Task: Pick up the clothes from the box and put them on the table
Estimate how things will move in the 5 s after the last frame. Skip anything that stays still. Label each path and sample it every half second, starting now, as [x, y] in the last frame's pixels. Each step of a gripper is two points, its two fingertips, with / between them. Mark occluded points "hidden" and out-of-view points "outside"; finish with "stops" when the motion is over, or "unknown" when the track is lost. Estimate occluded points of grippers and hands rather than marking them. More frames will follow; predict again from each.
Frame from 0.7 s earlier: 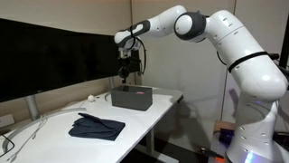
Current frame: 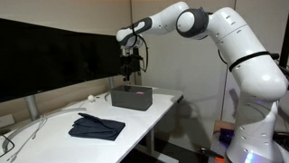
gripper: [128, 81]/[125, 81] [132, 87]/[127, 89] [132, 89]/[124, 92] [134, 93]/[123, 96] [135, 95]/[124, 97] [137, 95]/[126, 95] [138, 95]/[128, 95] [140, 95]/[130, 94] [141, 99]/[132, 99] [139, 100]/[132, 101] [136, 101]/[134, 101]

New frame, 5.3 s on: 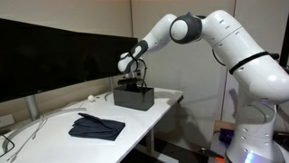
pink floral garment: hidden [133, 97] [132, 93] [130, 87] [123, 78] [116, 70] [106, 67] [99, 73] [97, 84] [94, 92] [101, 129]
gripper: [136, 100]/[134, 101] [134, 97]/[132, 97] [132, 87]/[130, 87] [130, 78]/[128, 78] [126, 68]/[123, 68] [118, 56]/[116, 56] [110, 51]/[107, 51] [102, 56]/[99, 56] [100, 65]/[97, 66] [98, 71]/[95, 72] [102, 70]/[96, 72]

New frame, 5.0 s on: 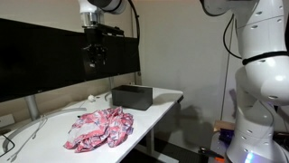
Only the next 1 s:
gripper: [102, 70]/[96, 72] [107, 66]/[95, 69] [111, 66]/[100, 69]

